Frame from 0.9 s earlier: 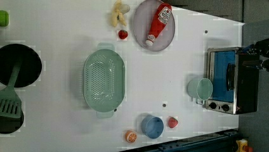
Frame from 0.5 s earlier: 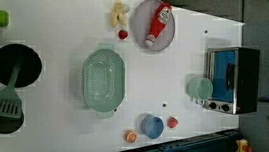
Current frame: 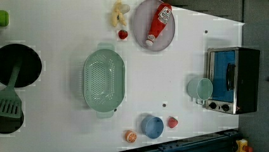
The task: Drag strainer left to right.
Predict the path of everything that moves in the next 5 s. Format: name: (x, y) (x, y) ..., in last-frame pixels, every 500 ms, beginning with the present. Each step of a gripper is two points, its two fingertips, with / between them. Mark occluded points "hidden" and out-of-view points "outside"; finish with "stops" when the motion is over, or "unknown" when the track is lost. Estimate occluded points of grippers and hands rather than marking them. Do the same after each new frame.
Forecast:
green oval strainer: (103, 80) (103, 80) (103, 80) (105, 80) (122, 81) (129, 81) (142, 77) (161, 75) (173, 75) (180, 75) (180, 75)
black robot gripper: outside (157, 81)/(170, 101) (111, 89)/(121, 111) (105, 78)/(110, 98) (117, 72)/(119, 91) (129, 77)/(131, 95) (144, 74)/(146, 92) (161, 71)/(163, 89) (174, 72)/(174, 88) (183, 70)/(183, 87) (188, 75)/(194, 92)

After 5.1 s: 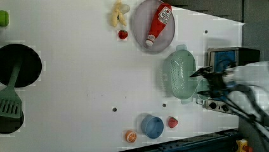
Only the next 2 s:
black robot gripper: (189, 76)/(197, 93) (224, 64)/(233, 83) outside (253, 78)/(265, 95) (246, 81)/(261, 97)

